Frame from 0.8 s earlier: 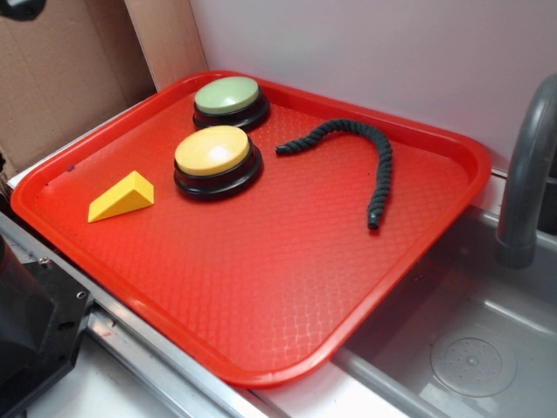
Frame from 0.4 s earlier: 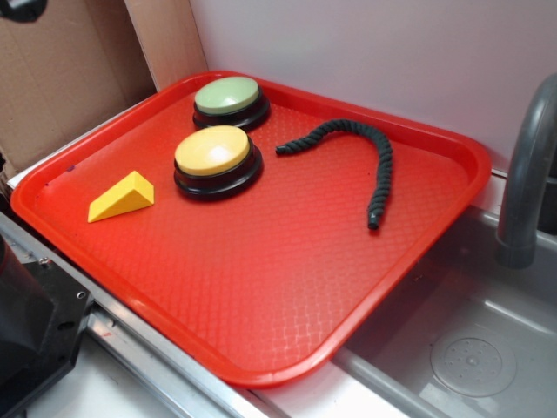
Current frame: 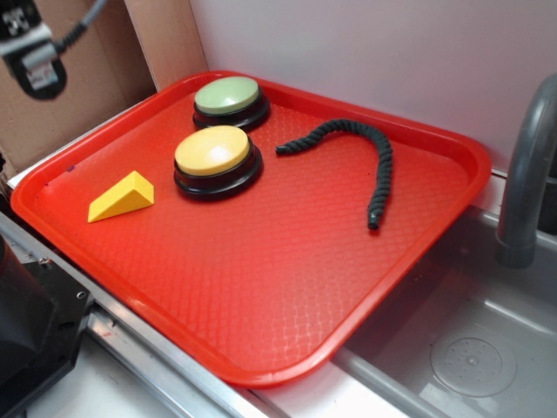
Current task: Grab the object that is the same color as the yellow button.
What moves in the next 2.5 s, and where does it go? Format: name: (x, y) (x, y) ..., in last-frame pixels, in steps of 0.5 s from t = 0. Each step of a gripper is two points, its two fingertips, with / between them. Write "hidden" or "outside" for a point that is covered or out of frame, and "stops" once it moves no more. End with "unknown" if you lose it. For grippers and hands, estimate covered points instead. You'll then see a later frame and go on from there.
robot's right gripper: (28, 54)/(54, 80) (81, 113)/(94, 157) (110, 150)/(116, 195) (119, 182)/(124, 222) (125, 186)/(131, 219) (129, 186)/(136, 213)

